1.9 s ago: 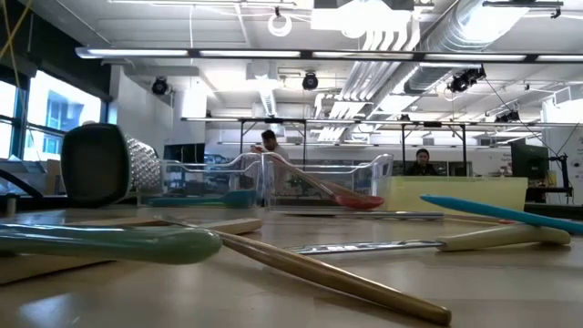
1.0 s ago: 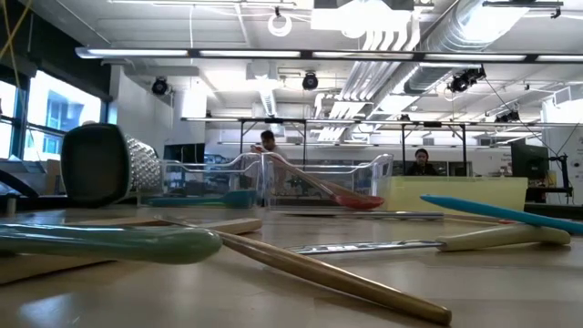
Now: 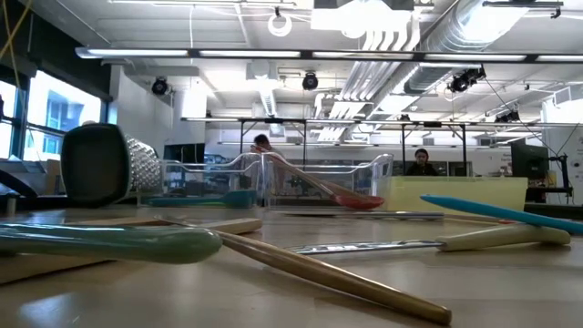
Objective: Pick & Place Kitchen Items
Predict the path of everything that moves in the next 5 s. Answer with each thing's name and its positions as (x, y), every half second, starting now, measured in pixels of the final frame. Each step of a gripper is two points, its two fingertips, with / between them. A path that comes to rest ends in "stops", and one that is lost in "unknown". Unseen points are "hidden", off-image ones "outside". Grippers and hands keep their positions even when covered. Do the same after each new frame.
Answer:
gold metal utensil: hidden hidden hidden hidden (407, 29) (428, 74) (426, 128) (436, 160) (435, 172) stops
robot's left gripper: outside outside outside outside outside outside (269, 11)/(278, 5) (223, 31)/(227, 34) (205, 36)/(210, 38) stops
robot's right gripper: outside outside outside outside (413, 8)/(413, 8) (424, 99)/(424, 99) (433, 139)/(433, 139) (450, 172)/(450, 172) (454, 184)/(454, 184) stops

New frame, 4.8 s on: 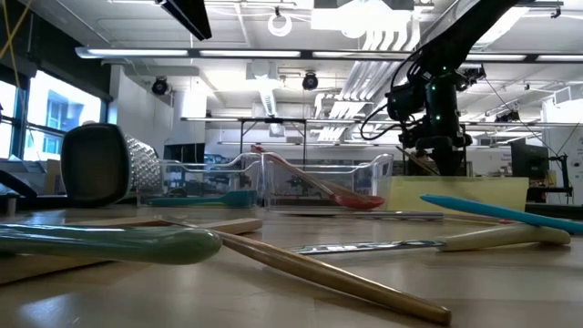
robot's left gripper: (205, 40)/(210, 38) (204, 41)/(210, 38) (203, 42)/(209, 37) (199, 44)/(210, 34) (205, 53)/(213, 42) (189, 54)/(193, 39) (189, 54)/(192, 40) (184, 48)/(184, 33) (172, 39)/(166, 21) (165, 36)/(157, 18) (167, 37)/(160, 20)
robot's right gripper: (453, 185)/(453, 185) (449, 185)/(453, 183) (430, 137)/(437, 138) (445, 80)/(451, 90) (503, 87)/(513, 98) (487, 132)/(503, 139) (472, 153)/(485, 157) (485, 198)/(500, 198) (481, 198)/(496, 197) (498, 223)/(513, 220) (506, 238)/(520, 234)

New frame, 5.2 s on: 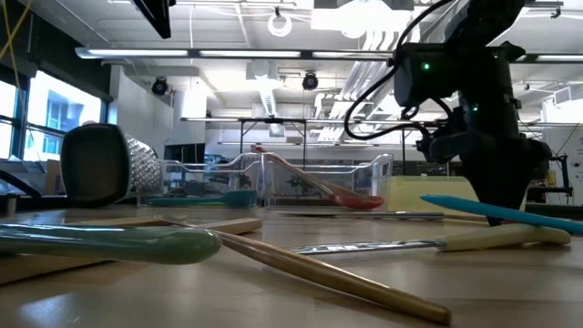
red spatula with wooden handle: (492, 220) (492, 220) (492, 220) (490, 179) (442, 102) (379, 44) (383, 38) (384, 39) (387, 39) (390, 36) (388, 14)
robot's left gripper: (166, 37)/(160, 20) (164, 34)/(158, 17) (164, 34)/(158, 17) (166, 35)/(160, 18) (195, 30)/(194, 25) outside outside/(300, 12) (320, 24)/(308, 44) (312, 36)/(311, 38) (311, 38)/(311, 39) (310, 29)/(310, 30)
robot's right gripper: (507, 237)/(516, 234) (511, 236)/(515, 235) (509, 224)/(513, 223) (516, 189)/(519, 188) (436, 104)/(439, 106) (370, 44)/(373, 51) (371, 37)/(373, 45) (371, 37)/(373, 45) (373, 38)/(375, 46) (372, 39)/(374, 47) outside/(347, 32)

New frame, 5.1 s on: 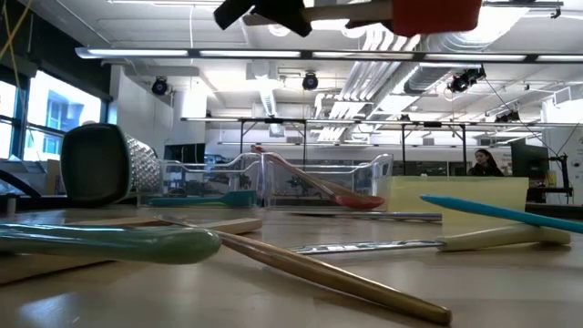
red spatula with wooden handle: (387, 10) (311, 37) (249, 67) (223, 98) (210, 127) (203, 147) (206, 154) (208, 161) (206, 166) (204, 167) (198, 172)
robot's left gripper: (309, 30)/(308, 31) (256, 39)/(255, 40) (212, 67)/(212, 68) (163, 93)/(163, 93) (159, 116)/(159, 117) (170, 135)/(170, 135) (176, 141)/(176, 141) (179, 155)/(179, 156) (183, 158)/(183, 158) stops
robot's right gripper: outside/(348, 27) outside outside outside outside outside/(424, 5) (418, 3)/(419, 15) (416, 7)/(416, 20) stops

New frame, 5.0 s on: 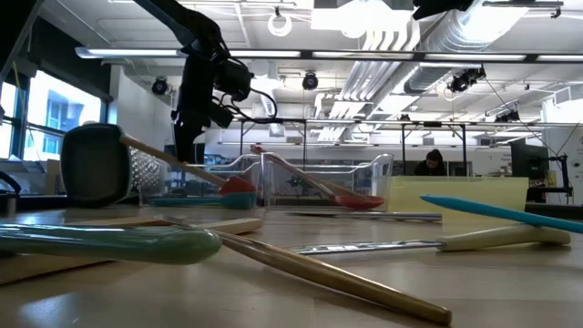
robot's left gripper: (182, 158)/(183, 160) (184, 153)/(186, 155) (214, 117)/(216, 117) (217, 51)/(220, 32) outside outside outside (229, 119)/(193, 114) (243, 200)/(202, 209) (233, 222)/(190, 234) (218, 250)/(176, 264)
robot's right gripper: (415, 7)/(415, 19) (415, 6)/(415, 19) (415, 6)/(415, 19) (416, 2)/(414, 17) outside/(404, 14) outside outside outside outside stops

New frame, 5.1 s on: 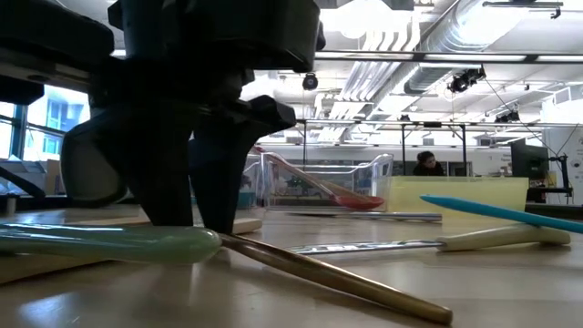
gold table knife: (310, 269) (299, 258) (292, 238) (247, 134) (196, 25) hidden hidden hidden hidden hidden hidden
robot's left gripper: (211, 254)/(177, 264) (196, 261)/(194, 261) (192, 233)/(190, 234) (201, 156)/(200, 156) outside outside outside outside outside outside outside

